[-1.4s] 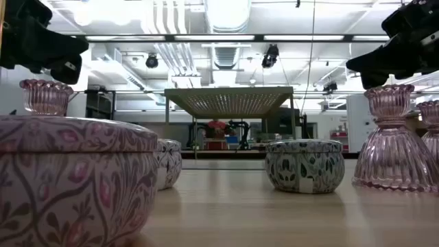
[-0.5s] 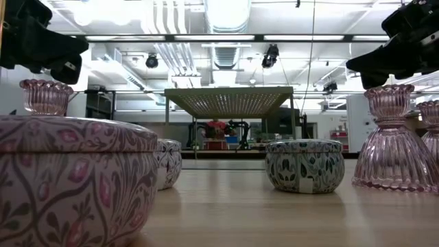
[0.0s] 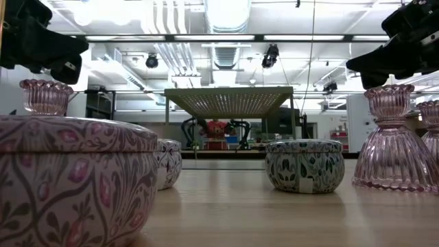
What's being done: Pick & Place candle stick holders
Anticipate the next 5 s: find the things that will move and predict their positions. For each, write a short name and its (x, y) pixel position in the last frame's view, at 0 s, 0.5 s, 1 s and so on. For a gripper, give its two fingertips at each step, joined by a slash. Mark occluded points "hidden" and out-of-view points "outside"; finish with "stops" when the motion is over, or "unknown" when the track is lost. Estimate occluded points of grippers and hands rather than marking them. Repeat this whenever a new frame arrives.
robot's right gripper: (348, 65)/(347, 65) (347, 65)/(347, 65) (347, 65)/(347, 65) (345, 43)/(345, 43) outside outside outside outside outside outside outside

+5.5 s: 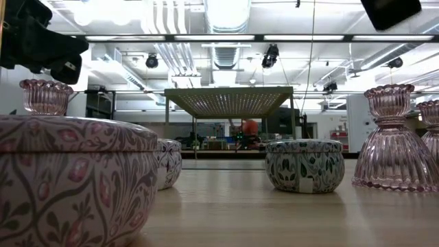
short brass candlestick holder: hidden (338, 21) (301, 36) (264, 51) (250, 63) (251, 73) stops
robot's right gripper: outside outside outside (248, 23)/(249, 24) (238, 53)/(239, 55) (245, 67)/(246, 68) (248, 66)/(249, 67) (246, 64)/(247, 65) (247, 68)/(248, 69) (248, 70)/(251, 72) (258, 51)/(263, 58)

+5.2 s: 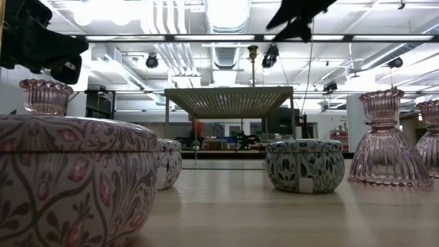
robot's right gripper: (268, 29)/(272, 41) outside outside outside outside outside outside outside outside outside outside

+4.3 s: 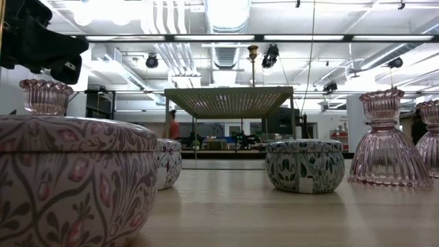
tall brass candlestick holder: hidden hidden hidden (318, 19) (280, 21) (251, 22) (265, 22) (306, 36) (340, 62) (349, 96) (342, 103)
robot's right gripper: outside outside outside outside outside outside outside outside (370, 12)/(369, 23) (360, 43)/(360, 49) (354, 55)/(352, 63)

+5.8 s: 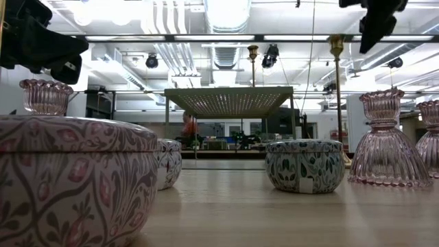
tall brass candlestick holder: (339, 102) (338, 103) (338, 103) (333, 99) (314, 81) (285, 51) (266, 38) (263, 48) (259, 51) (258, 53) (258, 55)
robot's right gripper: (363, 43)/(362, 53) (350, 70)/(349, 77) (332, 65)/(331, 72) (327, 63)/(327, 64) (312, 29)/(312, 31) outside/(285, 1) (260, 7)/(260, 8) (258, 19)/(258, 20) (256, 28)/(257, 29) (256, 31)/(257, 32) (256, 33)/(257, 35)

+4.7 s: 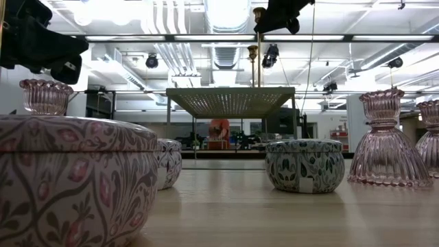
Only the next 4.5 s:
robot's right gripper: (256, 33)/(257, 34) (256, 34)/(258, 37) (262, 23)/(267, 32) outside/(286, 9) outside outside outside outside (398, 21)/(365, 44) (412, 52)/(378, 69)

